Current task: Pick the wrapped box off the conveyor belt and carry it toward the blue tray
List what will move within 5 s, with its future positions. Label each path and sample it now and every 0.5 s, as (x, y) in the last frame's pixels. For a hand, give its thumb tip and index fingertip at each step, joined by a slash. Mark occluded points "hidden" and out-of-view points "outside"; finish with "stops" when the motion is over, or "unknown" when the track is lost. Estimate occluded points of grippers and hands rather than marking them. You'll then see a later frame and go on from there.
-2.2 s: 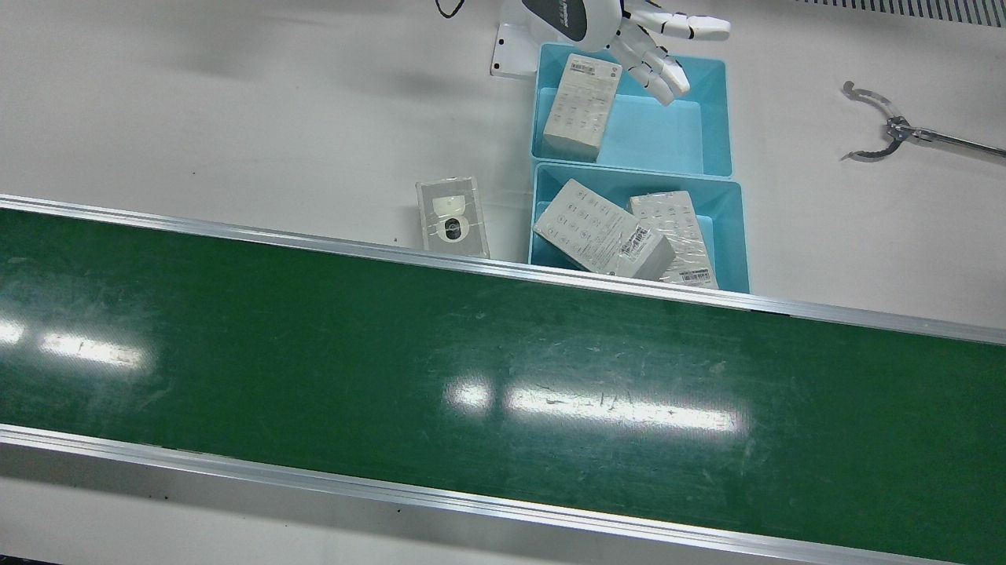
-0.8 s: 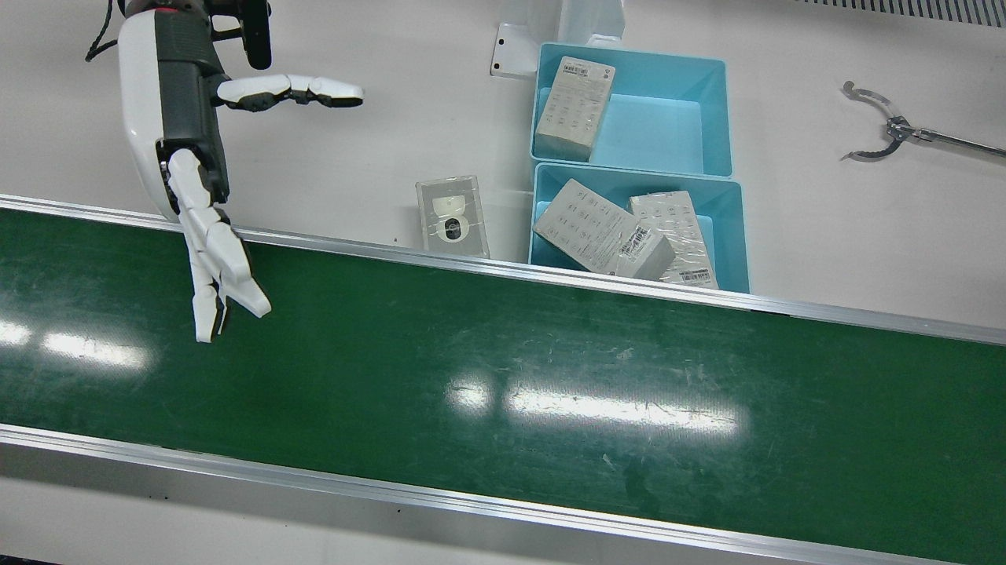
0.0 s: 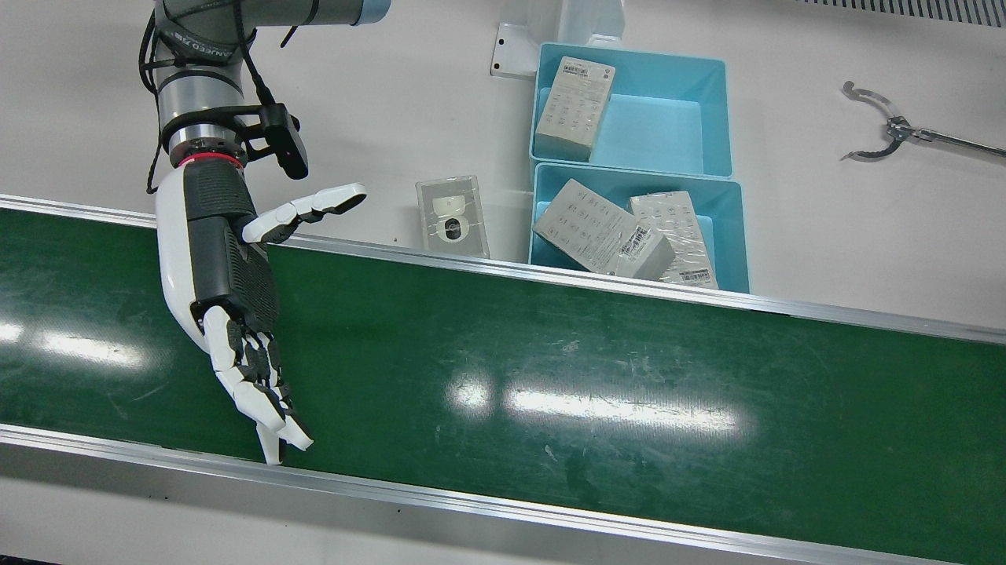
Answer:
large plastic-wrapped white box: hidden hidden (1000, 454) (988, 458) (975, 460) (960, 454) (944, 448) (919, 441) (883, 435) (844, 430) (805, 424)
five-fingered robot hand: (365, 191)/(310, 444) (354, 193)/(304, 444) (348, 196)/(301, 444) (350, 198)/(304, 444) (352, 201)/(307, 444) (352, 202)/(307, 445) (352, 204)/(307, 446) (372, 218)/(326, 439) (381, 224)/(337, 426) (383, 224)/(339, 410) (384, 225)/(342, 400)

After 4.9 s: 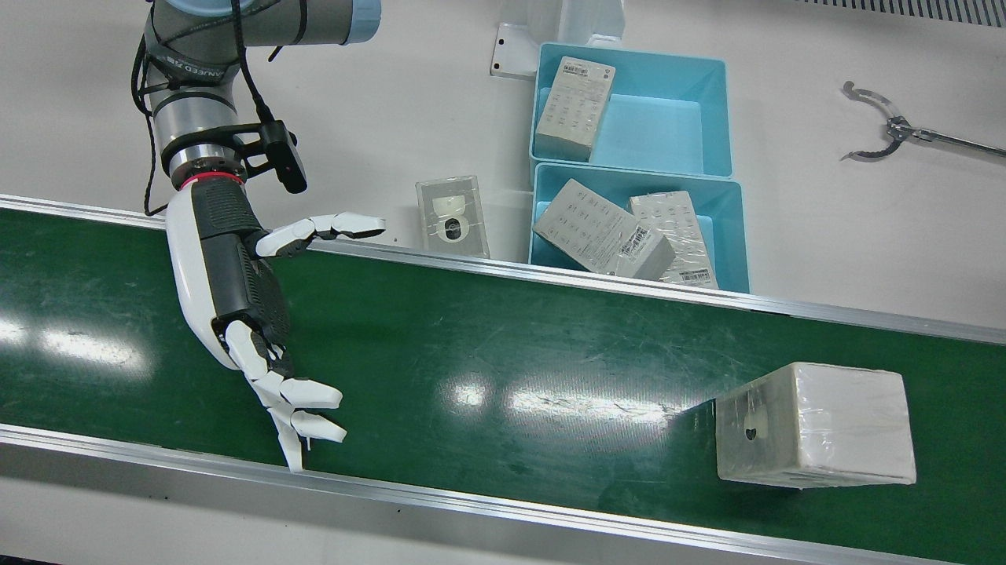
large plastic-wrapped white box: (816, 425) (775, 419) (734, 413) (692, 407) (650, 401) (608, 395) (564, 389) (520, 383) (481, 374) (462, 352) (519, 249)
white printed carton: (604, 234) (604, 234) (604, 234) (604, 234) (604, 234) (602, 233) (596, 232) (590, 230) (584, 229) (594, 224) (857, 151)
metal grabber tongs: (918, 133) (918, 133) (918, 133) (918, 133) (918, 133) (907, 144) (873, 175) (839, 206) (808, 231) (796, 233) (931, 95)
five-fingered robot hand: (383, 224)/(341, 399) (386, 228)/(343, 405) (388, 232)/(344, 411) (414, 246)/(377, 416) (440, 260)/(410, 421) (458, 272)/(433, 426) (460, 278)/(435, 432) (461, 284)/(437, 438) (464, 290)/(443, 433) (472, 286)/(461, 397) (518, 179)/(526, 305)

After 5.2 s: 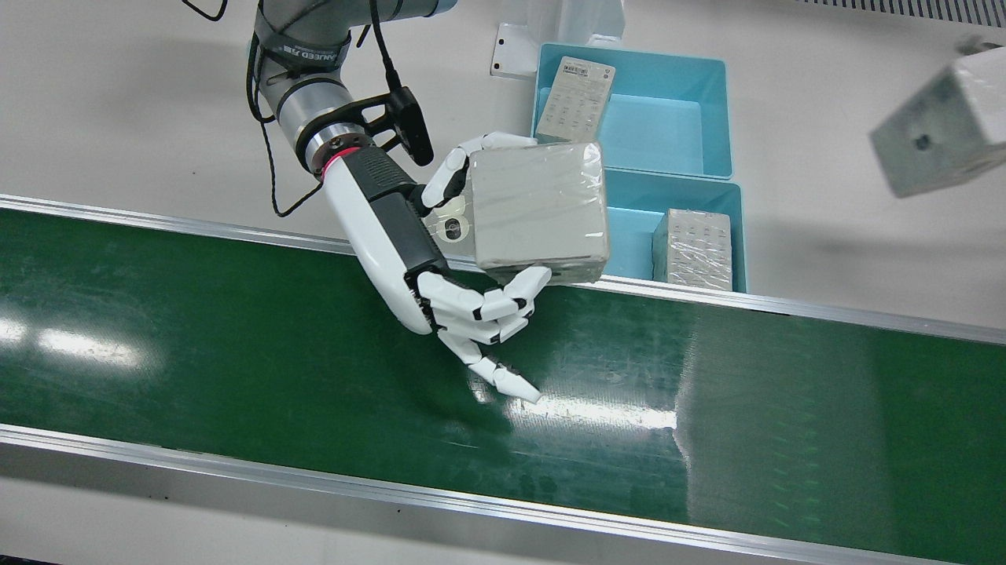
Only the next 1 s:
large plastic-wrapped white box: (539, 213) (589, 170) (638, 127)
white printed carton: (948, 126) (965, 146) (983, 167)
metal grabber tongs: (978, 47) (980, 63) (982, 78)
five-fingered robot hand: (534, 141)/(549, 273) (580, 103)/(603, 223) (626, 65)/(657, 174)

